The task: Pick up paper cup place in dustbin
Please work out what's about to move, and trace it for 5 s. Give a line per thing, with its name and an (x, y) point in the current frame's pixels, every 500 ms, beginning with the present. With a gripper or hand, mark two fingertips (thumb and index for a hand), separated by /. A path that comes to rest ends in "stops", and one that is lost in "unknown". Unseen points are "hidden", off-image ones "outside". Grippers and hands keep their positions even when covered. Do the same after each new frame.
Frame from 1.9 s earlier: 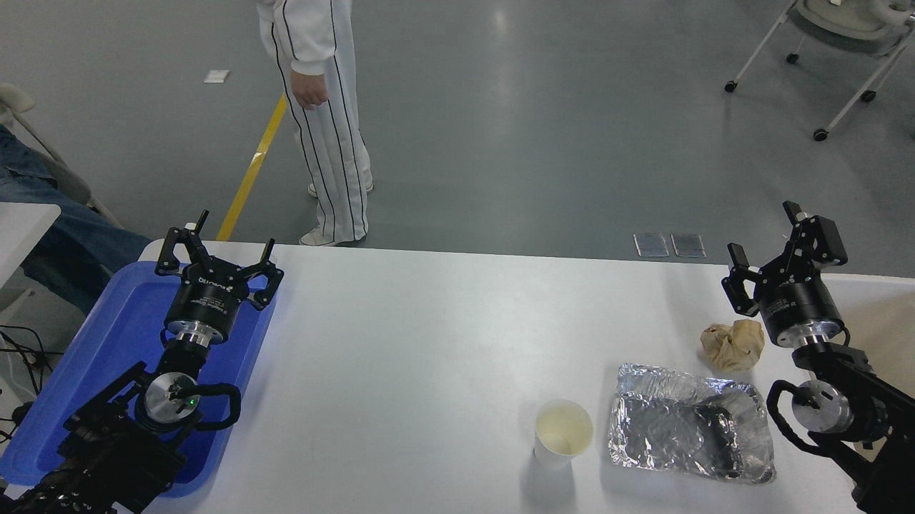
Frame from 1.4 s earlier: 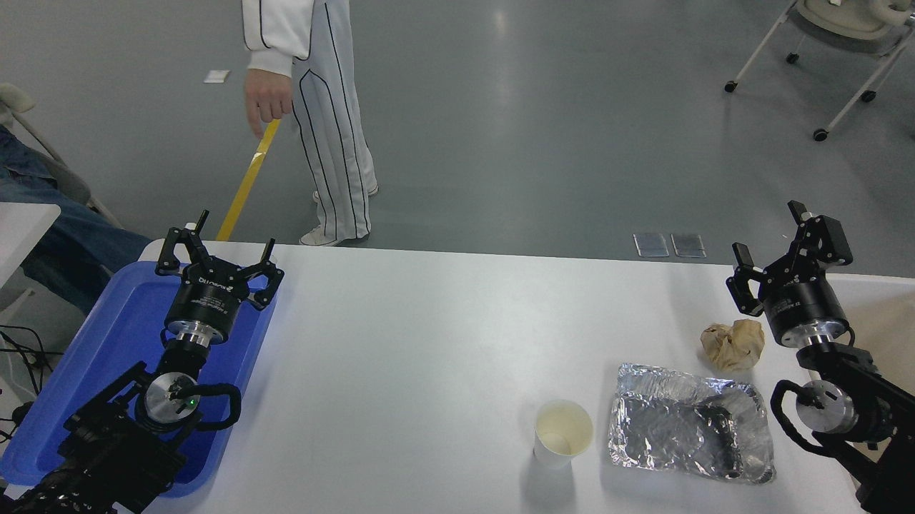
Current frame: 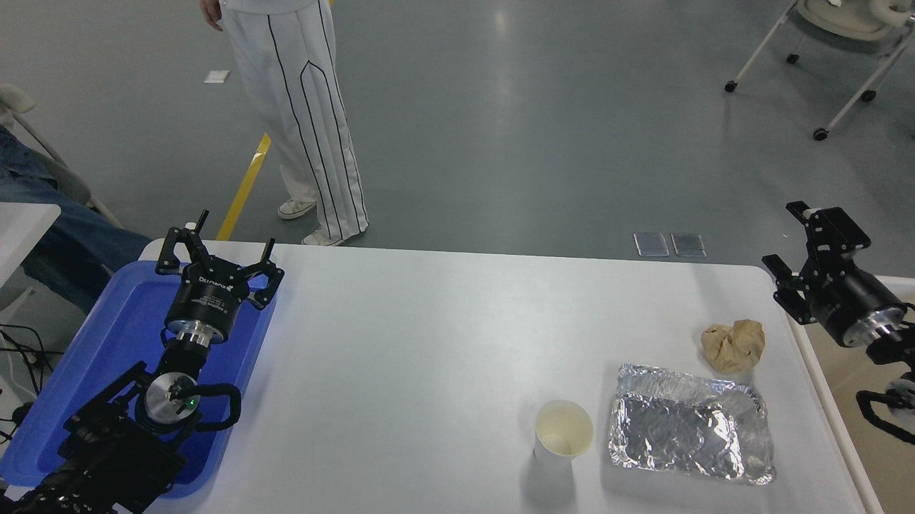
right gripper: (766, 258)/(791, 204) (783, 284)/(762, 235) (807, 311)/(746, 278) (824, 287)/(740, 282) (863, 244)/(767, 257) (800, 248)/(711, 262) (730, 283)/(651, 297) (685, 324)/(617, 334) (650, 354)/(591, 362) (626, 378)/(574, 388) (609, 400)/(559, 410)
human hand on the left: (220, 19)/(222, 31) (217, 23)/(215, 36) (154, 27)/(151, 35) (218, 28)/(221, 39) (220, 23)/(224, 35) (220, 24)/(224, 36) (210, 27)/(208, 37) (232, 26)/(227, 35) (271, 26)/(268, 36) (267, 34)/(266, 43) (219, 33)/(221, 41)
human hand on the right: outside outside (219, 20)/(220, 33) outside outside (193, 3)/(196, 10) (227, 3)/(231, 10) (291, 2)/(296, 9) (346, 1)/(350, 9) (344, 3)/(348, 10) (298, 13)/(302, 21)

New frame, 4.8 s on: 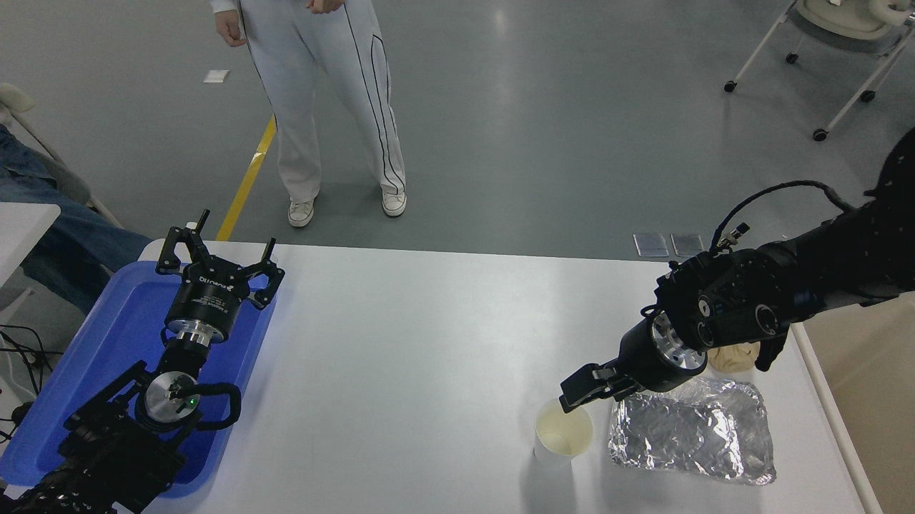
white paper cup: (562, 434) (562, 434) (562, 434) (563, 441) (572, 418) (611, 328) (637, 246) (696, 237) (861, 291) hidden hidden
right gripper: (615, 395)/(565, 407) (601, 408)/(551, 414) (592, 424)/(557, 427) (586, 444)/(582, 437) (598, 423)/(592, 417) (644, 328)/(637, 325) (671, 243)/(663, 240) (730, 237)/(721, 234) outside outside outside
human hand on the left: (237, 37)/(237, 46) (189, 27)/(193, 34) outside outside outside outside outside outside outside outside outside
human hand on the right: (309, 6)/(315, 13) (281, 24)/(282, 34) outside outside outside outside outside outside outside outside outside

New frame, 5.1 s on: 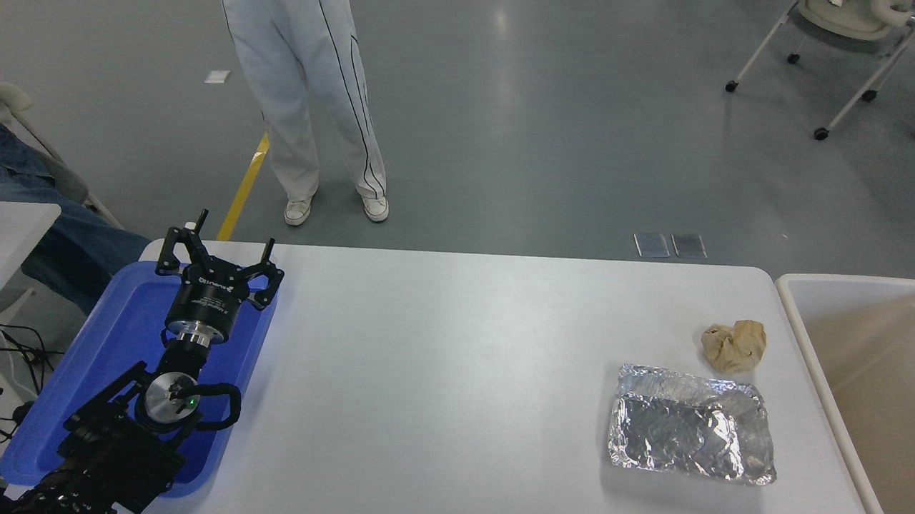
right gripper: outside outside outside outside outside outside outside (914, 441)/(875, 408) (908, 390)/(829, 365) (832, 323)/(746, 310) (791, 297)/(704, 297)

